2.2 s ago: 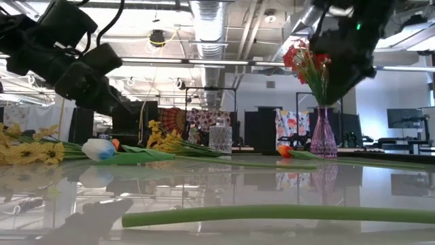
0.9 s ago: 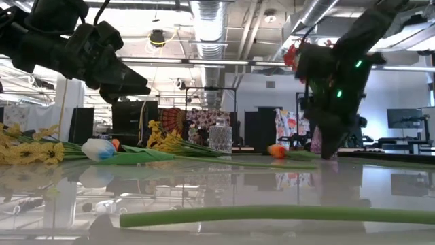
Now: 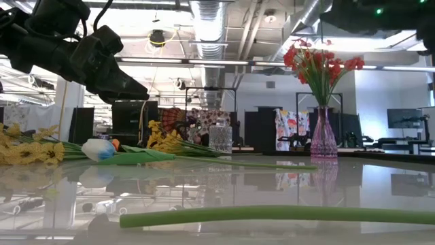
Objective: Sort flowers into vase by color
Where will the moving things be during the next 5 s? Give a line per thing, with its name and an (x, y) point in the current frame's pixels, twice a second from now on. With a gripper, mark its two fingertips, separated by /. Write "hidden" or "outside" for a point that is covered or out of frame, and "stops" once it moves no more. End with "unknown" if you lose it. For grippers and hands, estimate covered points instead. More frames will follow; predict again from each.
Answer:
orange tulip: (321, 17) (319, 27) (317, 36) (316, 52) (316, 69) (320, 77) (326, 81) (330, 83) stops
robot's left gripper: (148, 97)/(146, 92) (148, 97)/(147, 92) (148, 98)/(147, 93) (147, 100)/(146, 96) (147, 100)/(146, 96) (147, 100)/(146, 96) (147, 100)/(146, 96) (147, 100)/(146, 95) (146, 102)/(145, 98) (121, 109)/(127, 111) (96, 124)/(104, 126)
robot's right gripper: (322, 16)/(322, 16) (324, 26)/(325, 26) (317, 37)/(317, 37) (318, 52)/(318, 52) (319, 69)/(319, 69) (317, 74)/(319, 74) (321, 65)/(330, 63) (322, 78)/(331, 76) (334, 64)/(336, 76) (309, 79)/(307, 89) (299, 124)/(301, 127)

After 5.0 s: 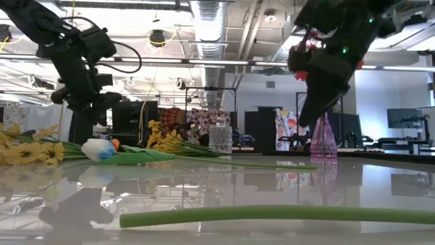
red-orange tulip: (90, 148) (90, 148) (90, 148) (91, 148) (107, 140) (131, 86) (144, 46) (158, 48) (158, 48) hidden (332, 11)
robot's left gripper: (96, 124)/(104, 126) (94, 136)/(101, 139) (89, 142)/(96, 147) (89, 150)/(93, 152) (108, 141)/(108, 141) (142, 81)/(142, 81) (163, 0)/(163, 0) outside outside (185, 24)/(182, 17) (182, 49)/(181, 40)
robot's right gripper: (299, 124)/(301, 127) (311, 174)/(312, 169) (300, 158)/(302, 156) (258, 124)/(262, 128) (236, 85)/(239, 94) (212, 52)/(218, 65) (205, 31)/(208, 47) (168, 6)/(173, 22) (169, 14)/(171, 22) (194, 41)/(194, 42) (322, 44)/(322, 44)

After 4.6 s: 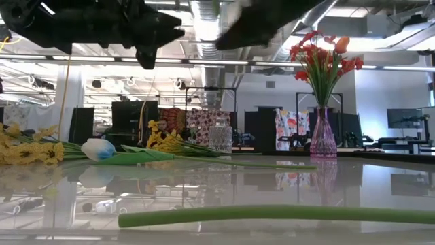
red-orange tulip: hidden (332, 11) (351, 8) (340, 17) (329, 27) (322, 51) (316, 61) (307, 69) (303, 73) stops
robot's left gripper: (184, 33)/(181, 24) (182, 50)/(181, 42) (181, 55)/(180, 48) (182, 54)/(182, 47) (183, 59)/(183, 52) (181, 65)/(182, 59) (179, 74)/(179, 69) (177, 78)/(178, 73) (176, 81)/(177, 77) stops
robot's right gripper: (218, 46)/(218, 46) (336, 48)/(336, 48) (349, 4)/(349, 4) outside (319, 18)/(319, 18) (311, 61)/(311, 61) (307, 60)/(307, 60) (300, 64)/(300, 64) (297, 69)/(297, 69) (299, 64)/(300, 64) (300, 69)/(300, 69)

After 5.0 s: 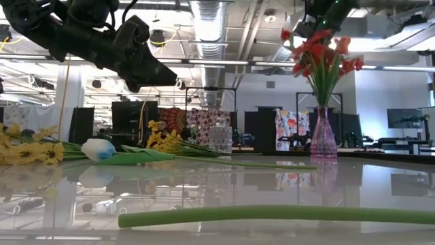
orange tulip: (330, 83) (335, 82) (340, 81) (350, 80) (355, 80) (355, 80) (355, 80) (355, 80) (355, 80) (356, 80) (359, 80)
red-orange tulip: (304, 73) (308, 69) (312, 66) (321, 64) hidden hidden hidden hidden (310, 43) (312, 46) (315, 50)
purple glass vase: (324, 135) (328, 135) (333, 135) (344, 135) (349, 135) (349, 135) (349, 135) (349, 135) (349, 135) (350, 135) (352, 135)
red flower bunch: (324, 71) (328, 71) (332, 70) (342, 69) (346, 69) (346, 69) (346, 69) (346, 69) (346, 69) (348, 70) (351, 71)
robot's right gripper: (300, 69)/(300, 69) (301, 73)/(301, 73) (310, 60)/(310, 60) (312, 68)/(312, 68) (321, 50)/(321, 50) outside outside (316, 32)/(316, 32) (315, 53)/(315, 53) (313, 50)/(313, 50) (317, 56)/(317, 56)

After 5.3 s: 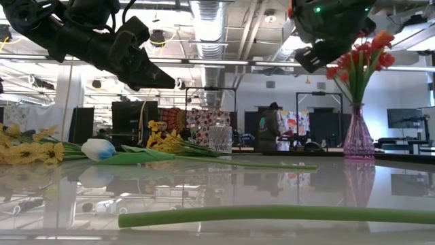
orange tulip: (366, 80) (368, 81) (376, 82) (379, 82) (380, 82) (382, 82) (383, 82) (385, 81) (388, 81) (390, 81) (386, 81)
red-orange tulip: (320, 54) (333, 39) (340, 39) (341, 39) (341, 39) (348, 48) (357, 60) (363, 69) (367, 75) stops
purple glass vase: (358, 135) (362, 135) (369, 135) (372, 135) (374, 135) (375, 135) (376, 135) (378, 135) stops
red flower bunch: (358, 71) (360, 71) (368, 71) (371, 71) (373, 71) (375, 71) (376, 70) (380, 70) (384, 70) (387, 69) (383, 68)
robot's left gripper: (174, 86)/(174, 83) (174, 86)/(174, 83) (173, 88)/(173, 86) (194, 81)/(193, 78) (287, 69)/(294, 67) (345, 100)/(357, 96) (346, 103)/(360, 100) (343, 108)/(356, 105) (342, 115)/(355, 112) (341, 124)/(354, 122) (335, 118)/(348, 115)
robot's right gripper: (323, 64)/(323, 64) (335, 55)/(335, 55) (345, 58)/(345, 58) (345, 59)/(346, 59) (346, 60)/(346, 60) (347, 60)/(348, 60) (361, 59)/(361, 59) (371, 69)/(371, 69) (366, 78)/(367, 78) (370, 90)/(371, 89) (361, 87)/(371, 84)

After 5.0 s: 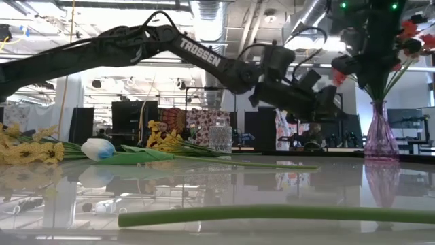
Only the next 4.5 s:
robot's left gripper: (335, 118)/(348, 115) (309, 101)/(317, 99) (264, 63)/(265, 60) (194, 4)/outside (137, 34)/(126, 16) (118, 100)/(124, 95) (93, 134)/(101, 132) (99, 140)/(95, 140) (115, 118)/(93, 121) (110, 137)/(85, 142)
robot's right gripper: (361, 87)/(371, 84) (357, 69)/(372, 65) (328, 6)/(337, 17) outside (301, 7)/(289, 24) (244, 100)/(247, 100) (236, 103)/(240, 102) (246, 113)/(247, 110) (238, 114)/(242, 111) (241, 115)/(242, 111)

